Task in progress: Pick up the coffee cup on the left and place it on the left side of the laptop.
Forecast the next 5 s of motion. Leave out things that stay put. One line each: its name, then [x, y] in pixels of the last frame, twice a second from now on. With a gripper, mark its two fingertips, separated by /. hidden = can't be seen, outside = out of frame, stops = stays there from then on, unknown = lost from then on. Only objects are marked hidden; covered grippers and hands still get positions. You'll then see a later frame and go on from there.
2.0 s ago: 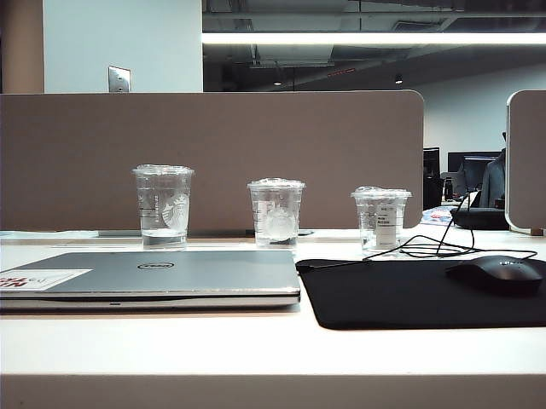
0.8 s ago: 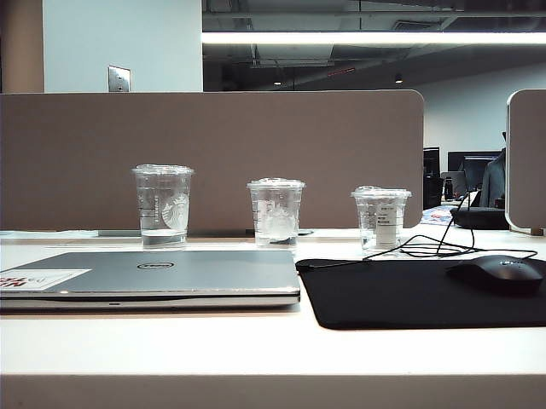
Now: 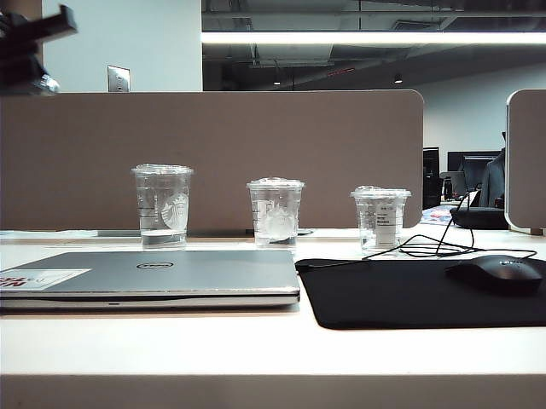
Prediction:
tall clear plastic coffee cup: [163, 206] [163, 206] [163, 206] [163, 206] [165, 205] [170, 205] [172, 205] [173, 205] [173, 207] [171, 181] [152, 148]
black robot gripper: [72, 23]/[55, 87] [127, 107]/[80, 156] [163, 147]/[108, 190] [181, 172]/[125, 206] [195, 188]/[142, 213] [201, 200]/[149, 218] [206, 199]/[154, 216] [209, 200]/[156, 216] [208, 202]/[162, 213] [206, 174]/[163, 185] [187, 138]/[143, 151]

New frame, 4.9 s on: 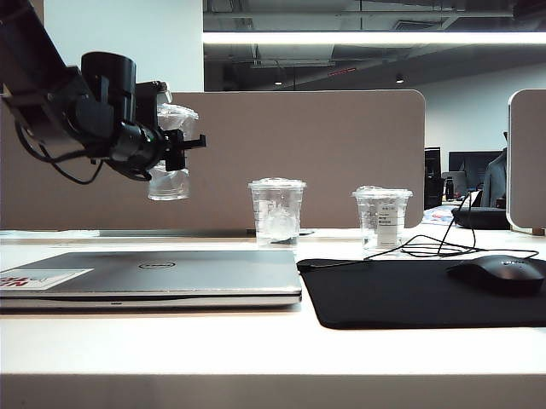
tall clear plastic coffee cup: [170, 152] [105, 140] [45, 146] [8, 173] [3, 184] [3, 202] [7, 212] stops
black robot gripper: [204, 141]/[160, 154] [143, 129]/[96, 142] [85, 134]/[34, 146] [41, 157]/[0, 168] [24, 167]/[0, 177] [24, 186]/[0, 196] [28, 204]/[0, 213] [24, 201]/[0, 213] [5, 188]/[0, 203] outside outside

